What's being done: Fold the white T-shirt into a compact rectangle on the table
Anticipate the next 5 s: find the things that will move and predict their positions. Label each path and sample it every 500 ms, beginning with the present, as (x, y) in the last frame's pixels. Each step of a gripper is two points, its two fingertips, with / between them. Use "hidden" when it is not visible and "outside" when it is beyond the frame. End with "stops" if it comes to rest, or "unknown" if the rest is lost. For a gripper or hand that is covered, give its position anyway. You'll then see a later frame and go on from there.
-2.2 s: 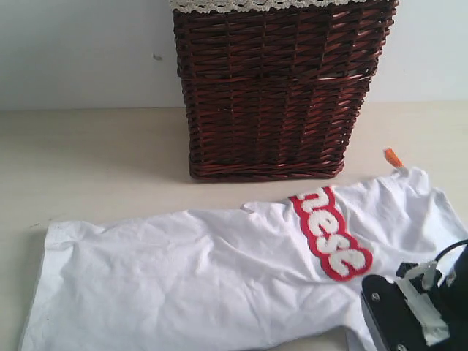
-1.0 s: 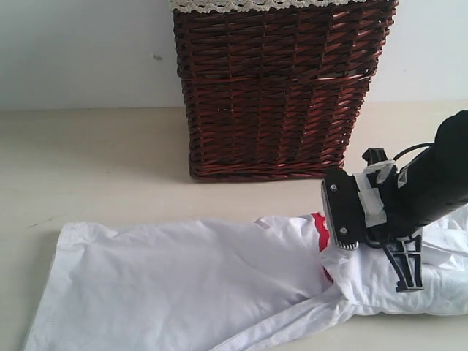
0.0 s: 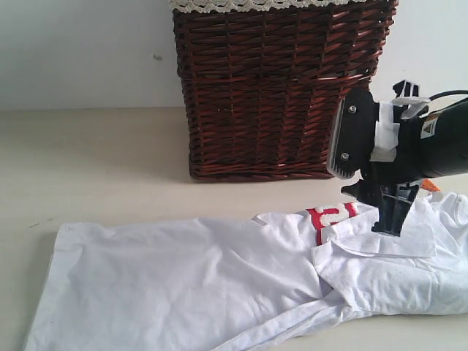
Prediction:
white T-shirt: (238, 276) (238, 276) (238, 276) (238, 276) (238, 276) (238, 276) (241, 275) (248, 271) (245, 272) (240, 272) (261, 279)
robot's right gripper: (345, 192)/(355, 144) (353, 237)/(353, 237) (434, 184)/(435, 184) (458, 275)/outside (436, 257)/outside (445, 251)/outside (438, 274)/outside (453, 266)/(461, 266) (441, 265)/outside (437, 261)/outside (453, 262)/(461, 262)

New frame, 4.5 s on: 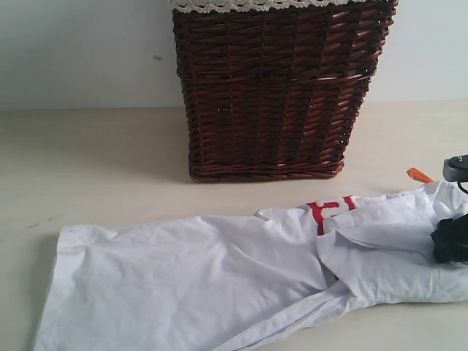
white T-shirt: (240, 272) (261, 279) (292, 284) (331, 287) (341, 284) (307, 272) (307, 277) (318, 273) (335, 262) (318, 259) (280, 268)
robot's right gripper: (437, 261)/outside (453, 262)/(461, 262) outside outside outside outside outside outside outside (340, 161)/(346, 161) (275, 212)/(280, 210)

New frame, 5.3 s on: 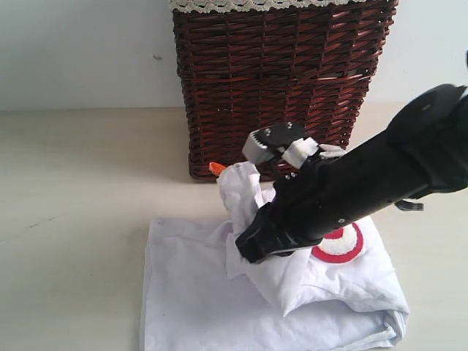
white T-shirt: (271, 273) (264, 279) (227, 273) (216, 273) (215, 287) (212, 289) (225, 288) (268, 280) (285, 276) stops
robot's right gripper: (240, 246)/(246, 242) (218, 274)/(224, 269) (177, 268)/(183, 262) (161, 262)/(166, 256) (148, 287)/(173, 247) (220, 241)/(223, 237) (262, 271)/(262, 270) (299, 232)/(304, 219) (228, 264)/(232, 225) (182, 234)/(191, 208) (217, 324)/(217, 323)

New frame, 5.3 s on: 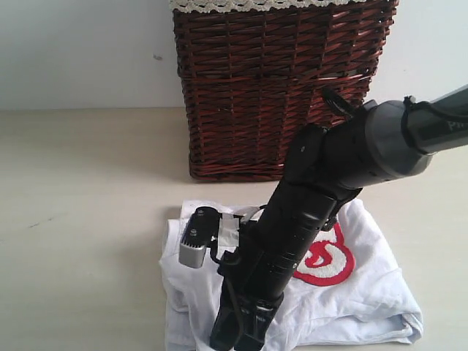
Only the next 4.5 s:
robot's right gripper: (214, 346)/(214, 345) (215, 280)/(215, 279) (261, 312)/(261, 312) outside outside outside outside stops

